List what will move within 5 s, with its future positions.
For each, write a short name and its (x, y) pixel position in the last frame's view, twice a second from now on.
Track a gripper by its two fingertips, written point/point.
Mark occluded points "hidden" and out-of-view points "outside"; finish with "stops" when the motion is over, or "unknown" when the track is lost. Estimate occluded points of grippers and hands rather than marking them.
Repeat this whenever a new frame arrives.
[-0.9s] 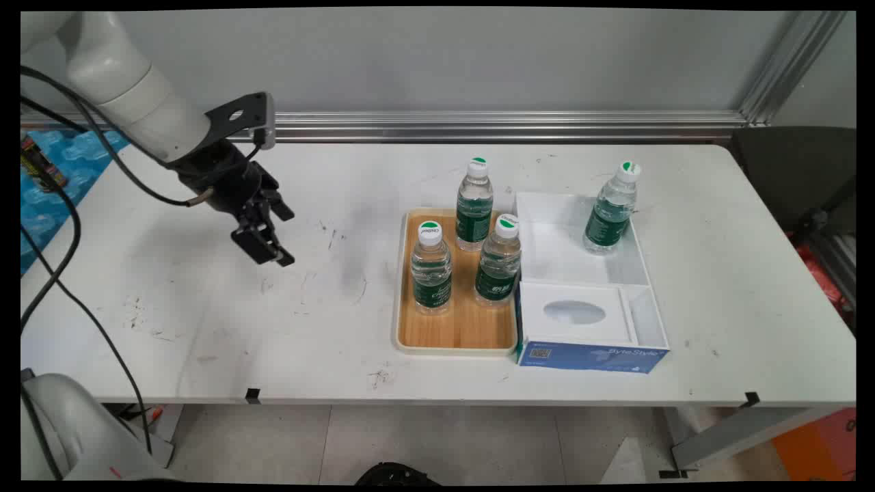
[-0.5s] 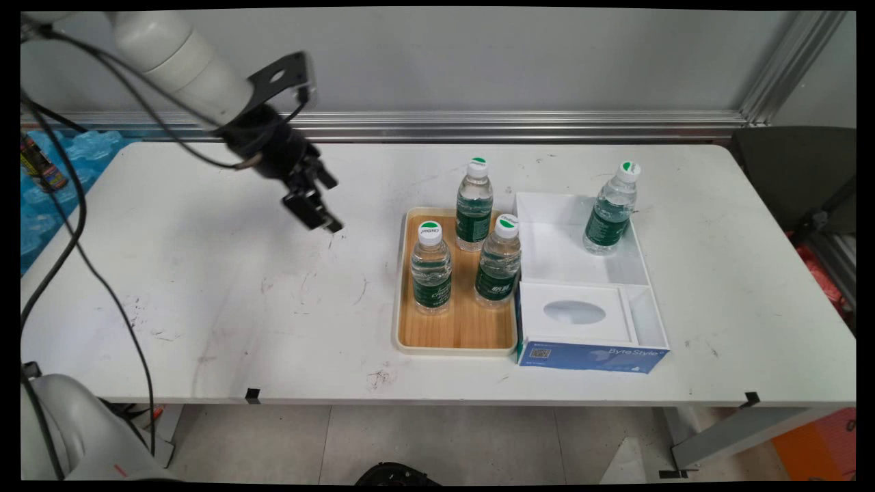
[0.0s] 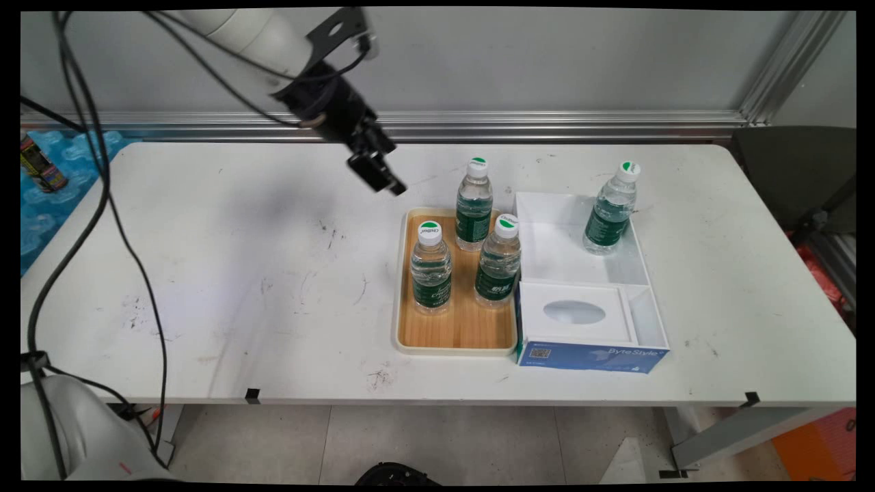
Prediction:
water bottle with green label: (611, 210) (611, 210) (611, 210) (611, 210) (611, 210) (611, 210) (611, 210) (612, 210) (614, 208) (615, 200) (605, 172)
black robot gripper: (401, 190)/(391, 148) (465, 161)/(450, 119) (527, 172)/(509, 132) (576, 190)/(556, 151) (605, 199)/(584, 159) (621, 202)/(599, 164) (630, 207)/(608, 169) (633, 208)/(613, 175) (634, 205)/(617, 181) (637, 196)/(619, 173) (626, 169)/(609, 146)

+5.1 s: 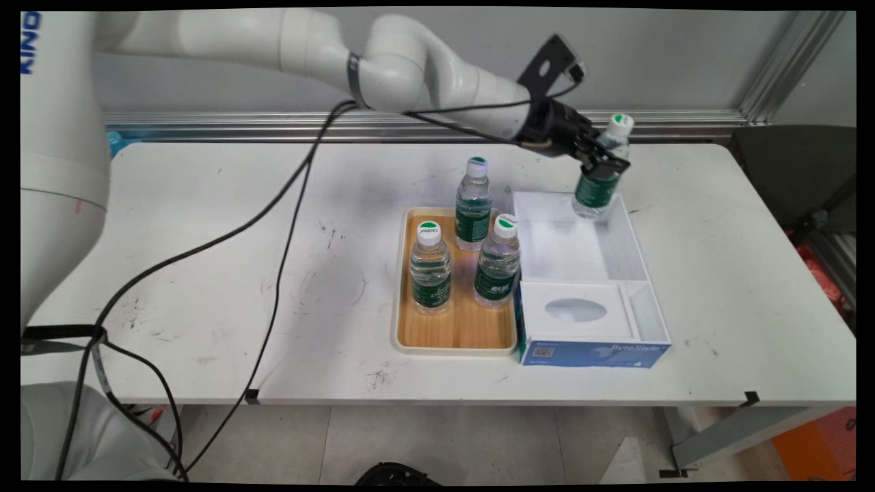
water bottle with green label: (603, 168) (558, 142) (523, 120) (476, 120) (428, 131) (400, 156) (405, 171) (414, 184) (422, 195) (426, 201) (428, 204)
black robot gripper: (625, 165)/(607, 142) (578, 140)/(564, 117) (543, 119)/(530, 96) (495, 120)/(484, 96) (448, 131)/(438, 106) (420, 156)/(412, 130) (422, 171)/(415, 145) (431, 184)/(425, 158) (439, 196)/(432, 170) (442, 203)/(435, 177) (443, 206)/(436, 180)

